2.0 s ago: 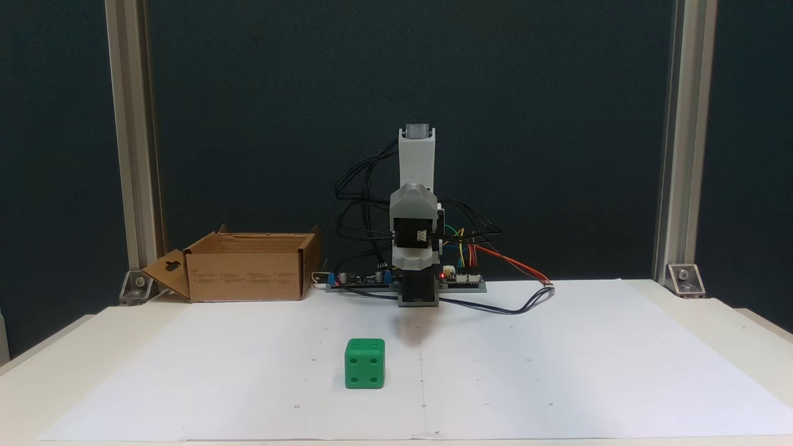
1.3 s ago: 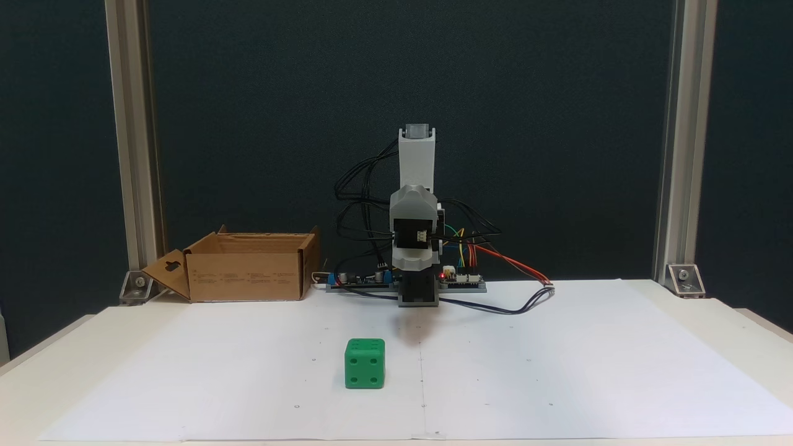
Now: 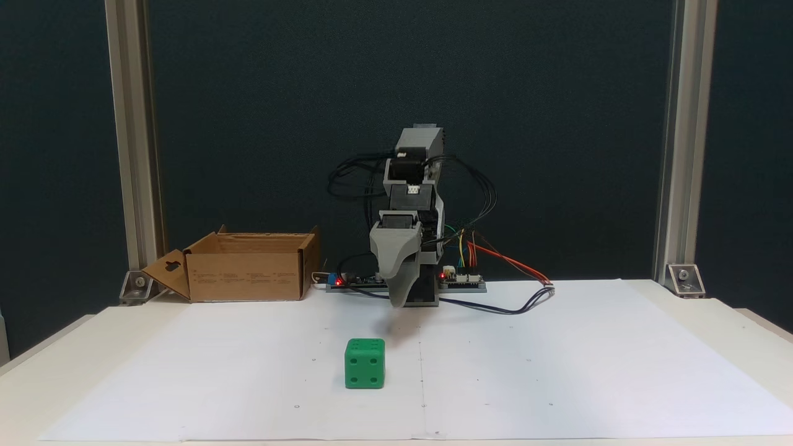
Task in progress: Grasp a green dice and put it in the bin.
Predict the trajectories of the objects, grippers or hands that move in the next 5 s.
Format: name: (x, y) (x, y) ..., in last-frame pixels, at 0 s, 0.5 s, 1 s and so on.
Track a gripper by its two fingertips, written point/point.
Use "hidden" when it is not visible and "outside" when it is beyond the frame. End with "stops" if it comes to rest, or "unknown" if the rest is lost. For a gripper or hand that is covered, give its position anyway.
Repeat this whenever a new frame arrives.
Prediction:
gripper: (389, 275)/(398, 296) (384, 247)/(396, 265) (364, 251)/(381, 264) (371, 271)/(377, 274) (365, 300)/(372, 295) (361, 315)/(368, 307) (361, 348)/(369, 330) (359, 348)/(367, 332) (357, 354)/(367, 337) (356, 355)/(368, 338) (356, 374)/(368, 352)

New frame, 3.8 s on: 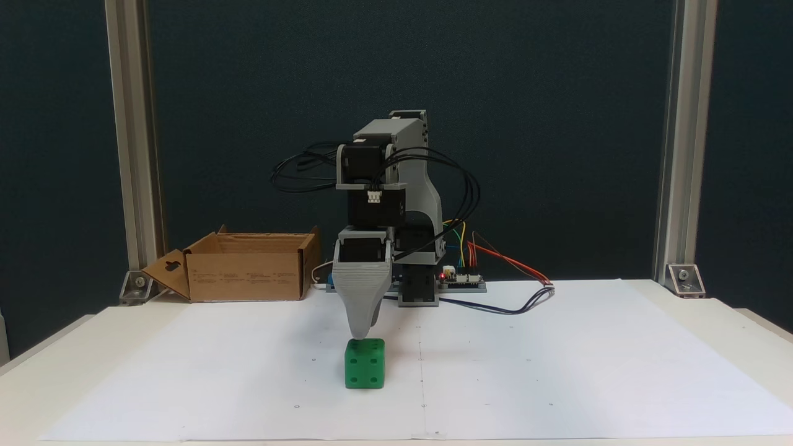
green dice: (364, 363) (364, 363) (364, 363) (364, 363) (364, 363) (365, 361) (365, 359) (355, 338) (304, 247) (255, 199) (227, 209)
gripper: (358, 353)/(368, 336) (356, 355)/(368, 338) (356, 369)/(368, 348) (355, 389)/(368, 364) (351, 399)/(364, 374) (355, 402)/(365, 381) (359, 400)/(366, 386) (356, 370)/(363, 361) (324, 227)/(336, 234) (200, 180)/(221, 191) (220, 227)/(238, 232)

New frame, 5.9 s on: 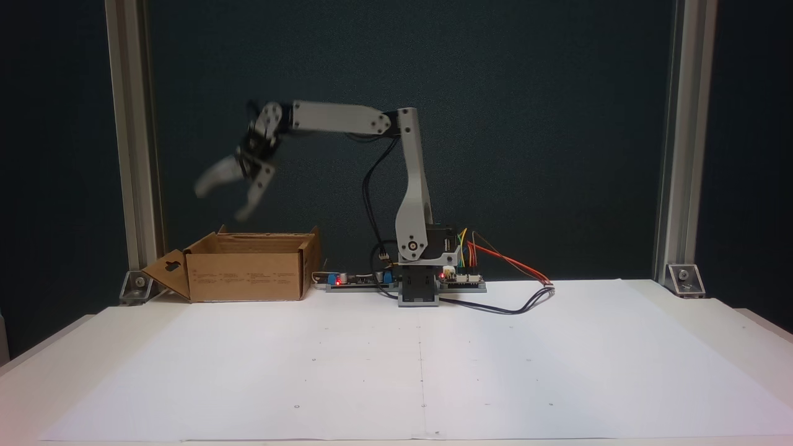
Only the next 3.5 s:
gripper: (200, 191)/(226, 209) (181, 129)/(217, 172) (413, 128)/(415, 182) (440, 105)/(439, 166) (434, 167)/(433, 225) (402, 157)/(402, 214) (415, 170)/(416, 226) (416, 180)/(417, 235)

